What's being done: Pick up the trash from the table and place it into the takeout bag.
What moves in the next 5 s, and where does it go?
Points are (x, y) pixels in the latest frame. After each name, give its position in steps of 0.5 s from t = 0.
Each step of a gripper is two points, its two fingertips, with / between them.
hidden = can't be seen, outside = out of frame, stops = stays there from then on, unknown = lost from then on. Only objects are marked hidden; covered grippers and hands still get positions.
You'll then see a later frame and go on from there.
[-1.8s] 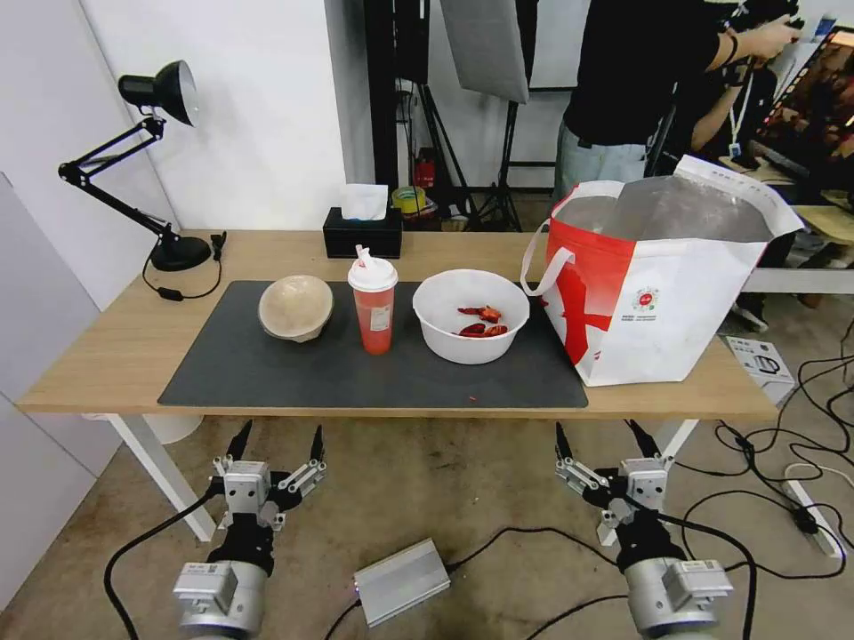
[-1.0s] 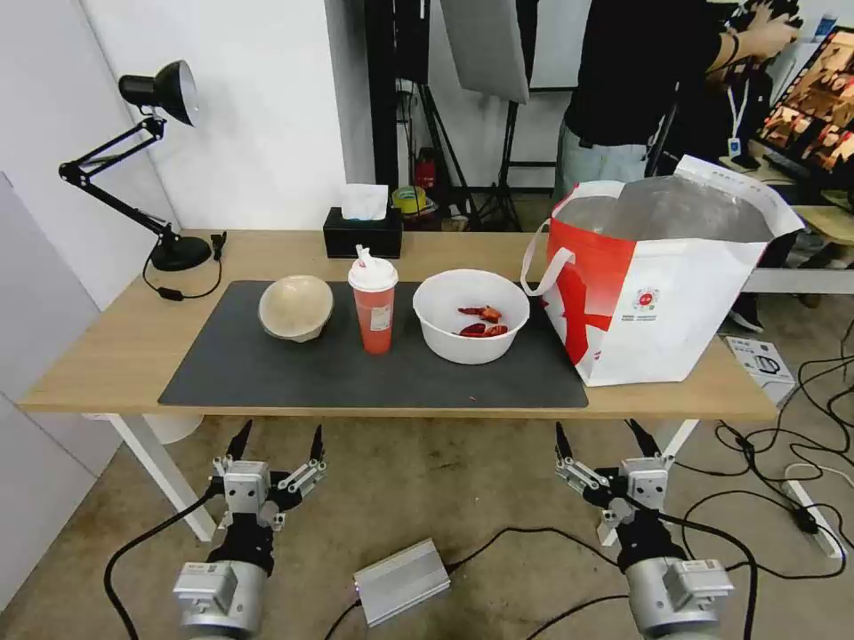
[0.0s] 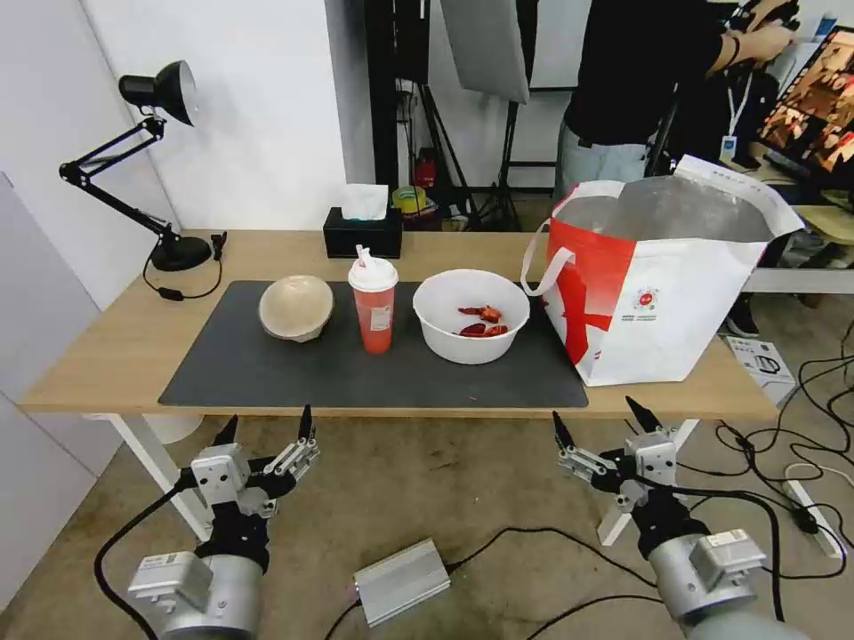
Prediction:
robot's left gripper: (233, 421)/(309, 408) (239, 423)/(313, 410) (236, 428)/(309, 413) (234, 429)/(307, 413) (232, 431)/(305, 414) (230, 434)/(302, 416) (228, 438)/(301, 420) (226, 441)/(300, 422) (233, 445)/(306, 425) stops
robot's right gripper: (628, 400)/(556, 415) (593, 372)/(526, 401) (567, 347)/(509, 391) (538, 329)/(489, 381) (516, 306)/(478, 363) (504, 303)/(474, 363) (488, 290)/(469, 349) (479, 288)/(467, 345) (473, 286)/(470, 341) (472, 292)/(473, 344) (467, 292)/(470, 341)

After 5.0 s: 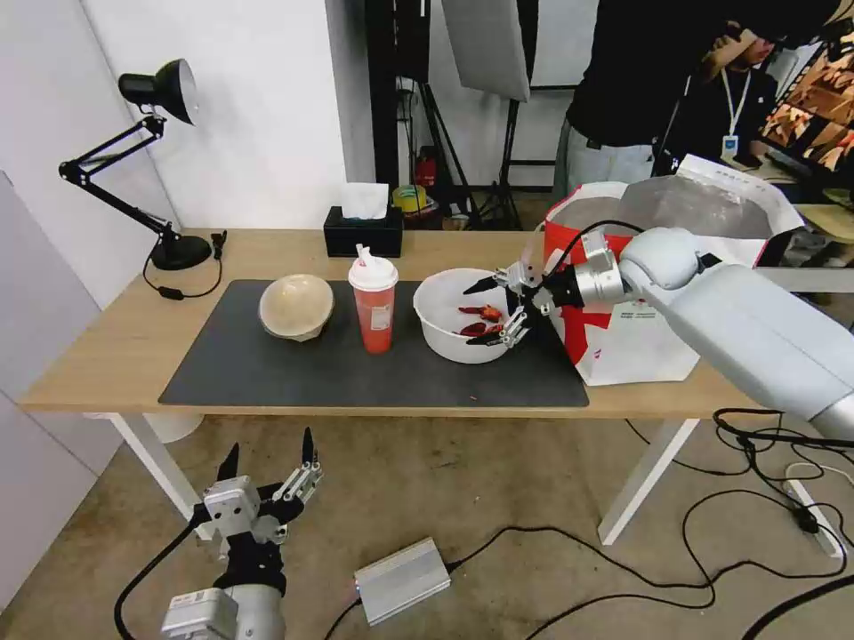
robot's left gripper: (235, 451)/(309, 432) (234, 455)/(308, 437) (239, 457)/(313, 439) (243, 457)/(317, 440) (247, 457)/(320, 440) (253, 457)/(326, 441) (259, 455)/(330, 440) (260, 456)/(332, 441) (264, 456)/(335, 441) (271, 455)/(342, 441) (271, 454)/(343, 441)
robot's right gripper: (467, 292)/(470, 341) (469, 304)/(466, 348) (476, 313)/(471, 354) (481, 306)/(478, 347) (474, 304)/(472, 344) (470, 306)/(467, 344) (468, 304)/(465, 343) (465, 308)/(463, 348) (461, 312)/(459, 342) (458, 320)/(458, 330) (459, 324)/(459, 325)

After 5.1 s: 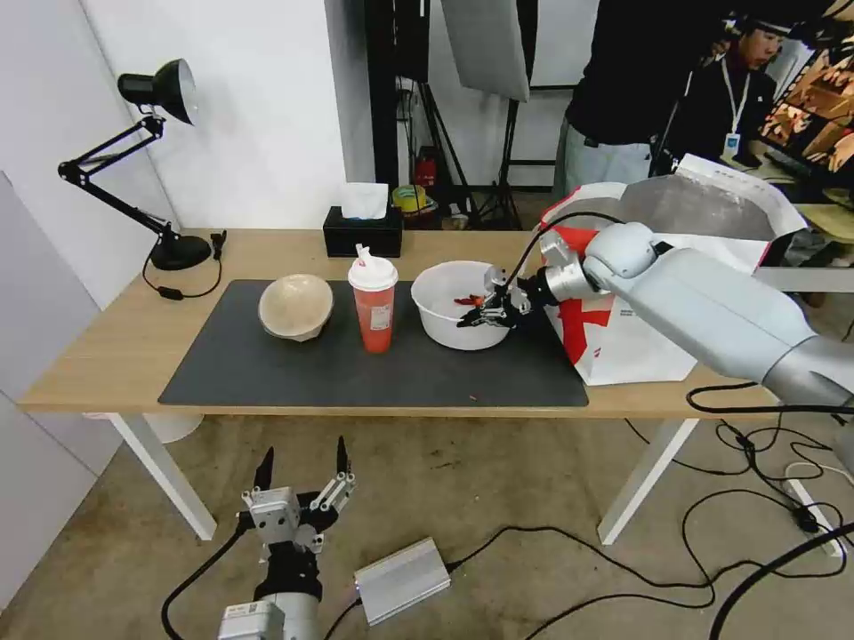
white plastic bowl with red food scraps: (467, 305) (477, 303) (486, 300) (488, 286) (482, 257) (466, 219) (456, 183) (452, 157) (460, 136) (496, 141) (534, 149)
robot's right gripper: (461, 324)/(461, 325) (482, 307)/(482, 308) (491, 299)/(491, 299) (485, 276)/(485, 276) (480, 239)/(480, 240) (463, 202)/(463, 202) (455, 163)/(455, 163) (453, 133)/(453, 133) (461, 112)/(461, 113) (487, 112)/(487, 112) (543, 133)/(543, 133)

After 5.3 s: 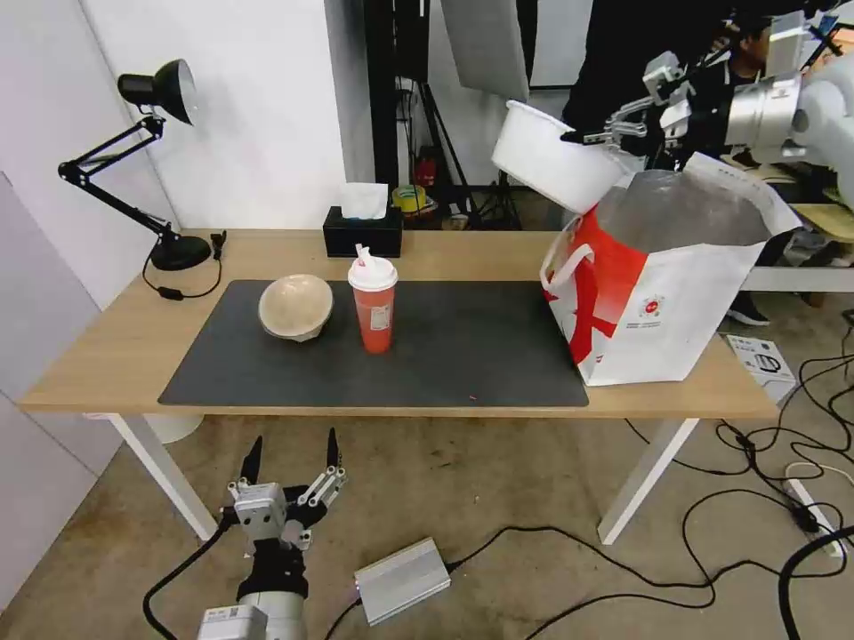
white plastic bowl with red food scraps: (559, 157) (583, 156) (602, 121) (615, 131) (627, 144) (631, 170) (630, 195) (623, 212) hidden hidden hidden
robot's left gripper: (258, 443)/(333, 432) (260, 443)/(335, 433) (265, 445)/(339, 435) (268, 444)/(342, 434) (267, 443)/(341, 433) (272, 446)/(346, 436) stops
robot's right gripper: (564, 136)/(564, 136) (597, 139)/(597, 139) (613, 94)/(613, 94) (619, 91)/(619, 91) (649, 118)/(649, 118) (658, 137)/(658, 137) (644, 174)/(644, 174) (640, 193)/(640, 193) (654, 177)/(637, 193) (663, 167)/(632, 197) (661, 144)/(611, 170)

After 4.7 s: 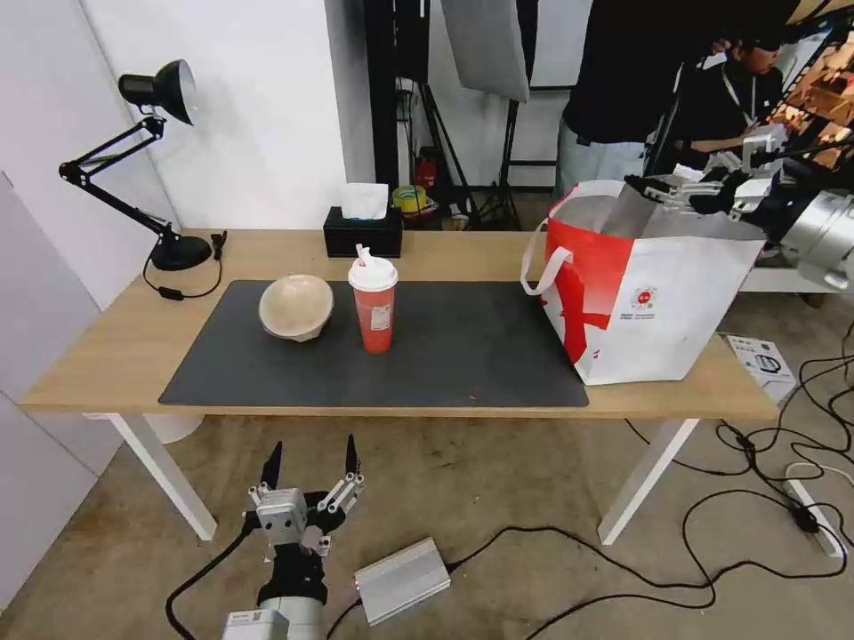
robot's left gripper: (278, 448)/(352, 439) (277, 448)/(351, 437) (270, 448)/(345, 436) (265, 449)/(340, 437) (265, 449)/(340, 437) (265, 451)/(340, 439) (265, 451)/(340, 439) (263, 450)/(339, 438) (262, 449)/(338, 437) (257, 449)/(333, 436) (251, 449)/(327, 435)
robot's right gripper: (665, 152)/(628, 178) (651, 152)/(594, 176) (633, 193)/(565, 207) (633, 269)/(562, 275) (623, 344)/(551, 347) (615, 397)/(543, 400) (615, 421)/(543, 423) (612, 429)/(540, 431) (604, 423)/(533, 427) (557, 408)/(490, 427) (526, 367)/(463, 399)

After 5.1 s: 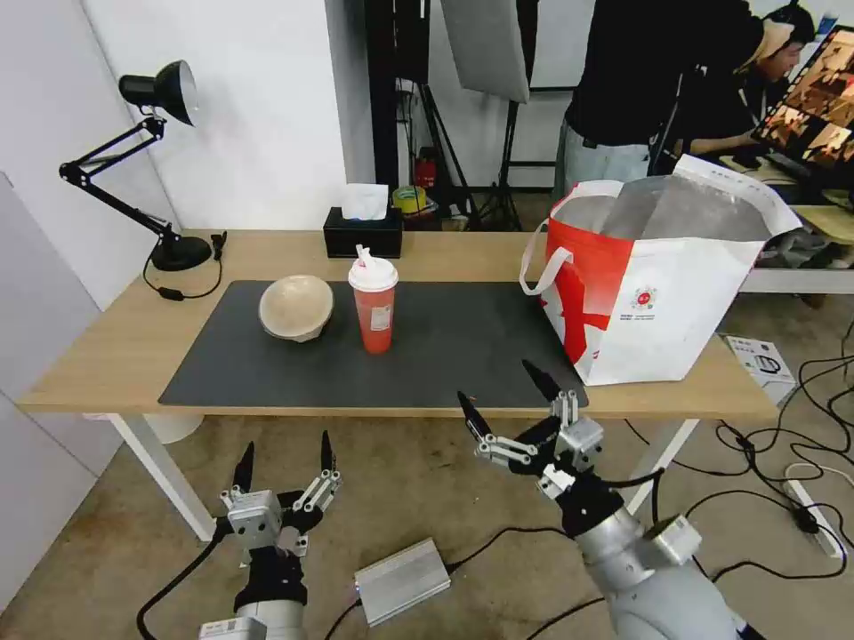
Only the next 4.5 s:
robot's right gripper: (524, 360)/(461, 392) (500, 345)/(440, 381) (474, 322)/(416, 356) (463, 320)/(407, 348) (457, 322)/(404, 346) (452, 312)/(400, 336) (440, 289)/(390, 310) (426, 293)/(376, 312) (423, 300)/(375, 318) (416, 296)/(369, 312)

